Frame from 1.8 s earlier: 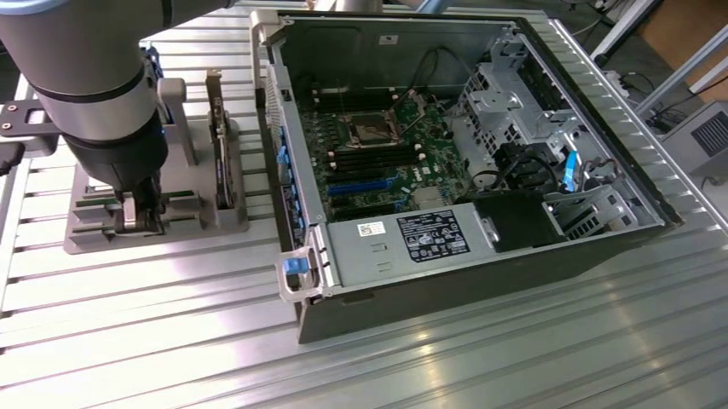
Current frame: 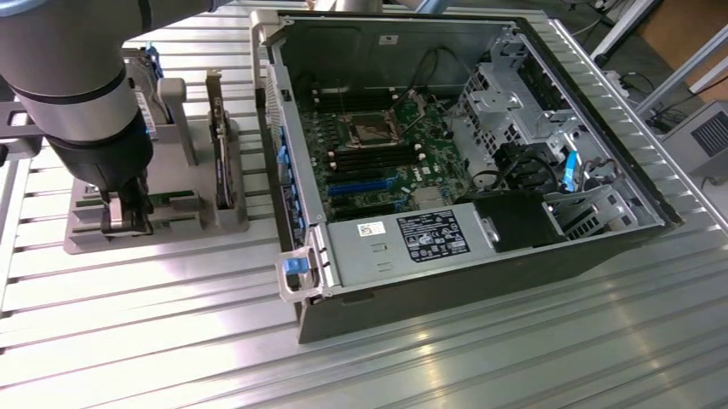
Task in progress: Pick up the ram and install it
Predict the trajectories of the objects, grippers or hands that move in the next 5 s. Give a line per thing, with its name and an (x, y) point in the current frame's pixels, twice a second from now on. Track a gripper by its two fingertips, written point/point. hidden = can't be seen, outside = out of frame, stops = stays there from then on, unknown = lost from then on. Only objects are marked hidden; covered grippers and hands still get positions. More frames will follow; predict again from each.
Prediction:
gripper: (80, 299)/(73, 318) (77, 300)/(69, 319) (75, 301)/(68, 320) (82, 301)/(75, 320) (77, 301)/(70, 320) (75, 308)/(73, 314) (74, 310)/(73, 312) (74, 310)/(73, 311) (73, 307)/(72, 309) (71, 304)/(70, 305) (70, 301)/(69, 302)

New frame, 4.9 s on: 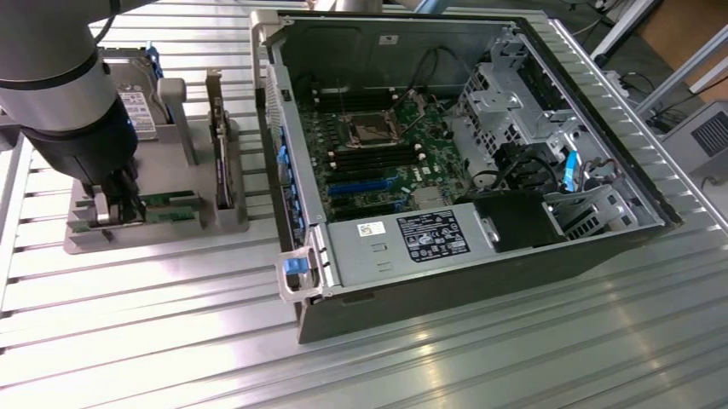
green RAM stick: (130, 219) (128, 217) (127, 214) (125, 211) (124, 209) (122, 207) (119, 204) (118, 203) (117, 201) stops
gripper: (70, 302)/(69, 303) (68, 298)/(68, 300) (67, 294)/(66, 296) (66, 292)/(65, 293) (64, 289)/(63, 290) (63, 287)/(62, 288) (62, 284)/(61, 286) (60, 281)/(60, 283) (59, 278)/(58, 279) stops

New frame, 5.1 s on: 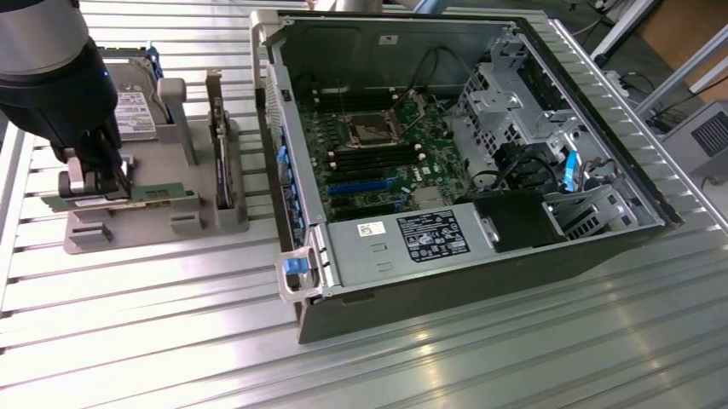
green RAM stick: (114, 197) (111, 194) (109, 191) (108, 189) (107, 187) (106, 186) (105, 184) (104, 184) (104, 183) (102, 180) (100, 178)
gripper: (57, 273)/(56, 275) (56, 270)/(55, 272) (54, 268)/(54, 269) (53, 264)/(52, 266) (51, 261)/(50, 262) (51, 260)/(50, 261) (50, 258)/(49, 260) (50, 257)/(49, 259) stops

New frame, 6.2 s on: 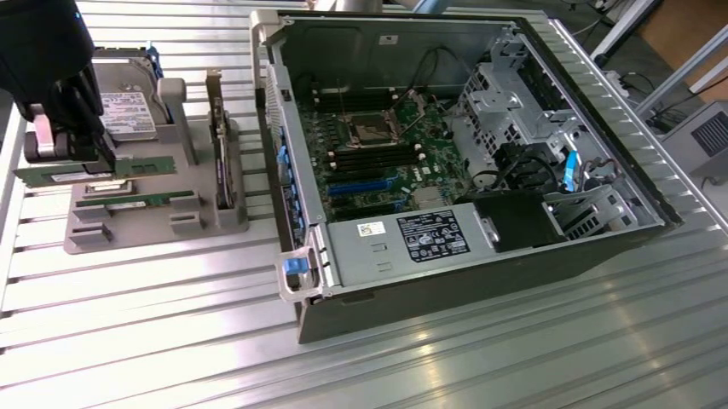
green RAM stick: (96, 172) (93, 169) (91, 166) (88, 162) (85, 159) (83, 155) (81, 150) (78, 146) (74, 141) (71, 135) (68, 129)
gripper: (43, 243)/(42, 244) (41, 240)/(40, 241) (40, 236)/(39, 238) (38, 233)/(37, 235) (36, 228)/(35, 230) (34, 223)/(33, 225) (32, 219)/(31, 221) (30, 216)/(29, 217) (27, 210)/(27, 212) (24, 203)/(23, 205) (21, 197)/(20, 198)

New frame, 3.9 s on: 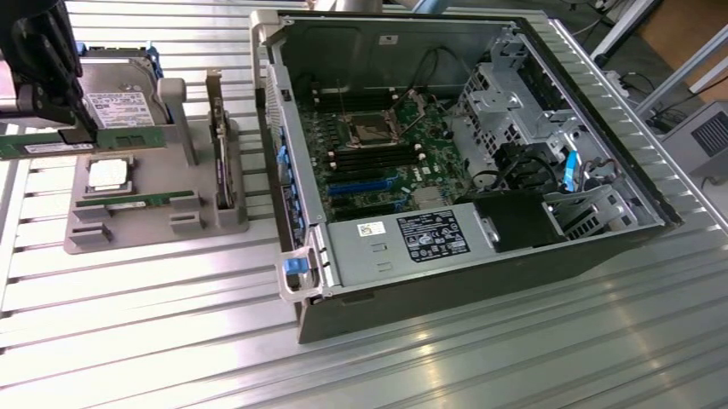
green RAM stick: (75, 142) (72, 136) (68, 130) (65, 124) (64, 121) (67, 120) (76, 120) (83, 120) (89, 120) (92, 120) (96, 119)
gripper: (28, 212)/(27, 213) (25, 205)/(24, 206) (22, 198)/(21, 200) (19, 191)/(17, 193) (16, 186)/(15, 188) (16, 186)/(15, 188) (25, 187)/(24, 188) (35, 187)/(34, 189) (41, 188)/(40, 189) (46, 188)/(45, 189) (53, 188)/(52, 189)

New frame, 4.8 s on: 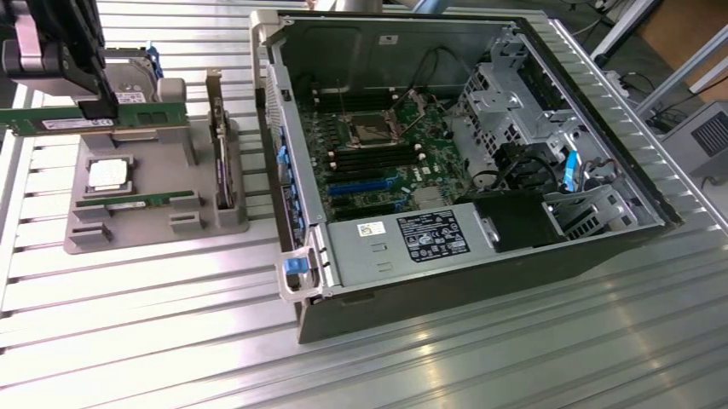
green RAM stick: (94, 119) (99, 119) (103, 119) (108, 118) (117, 118) (125, 118) (134, 118) (143, 117) (150, 117) (157, 116) (162, 116)
gripper: (51, 188)/(50, 189) (56, 188)/(55, 190) (59, 188)/(58, 190) (64, 189)/(63, 190) (71, 189)/(70, 191) (80, 189)/(79, 191) (86, 190)/(86, 191) (97, 190)/(96, 191) (104, 190)/(103, 192) (110, 190)/(110, 192) (117, 190)/(116, 192)

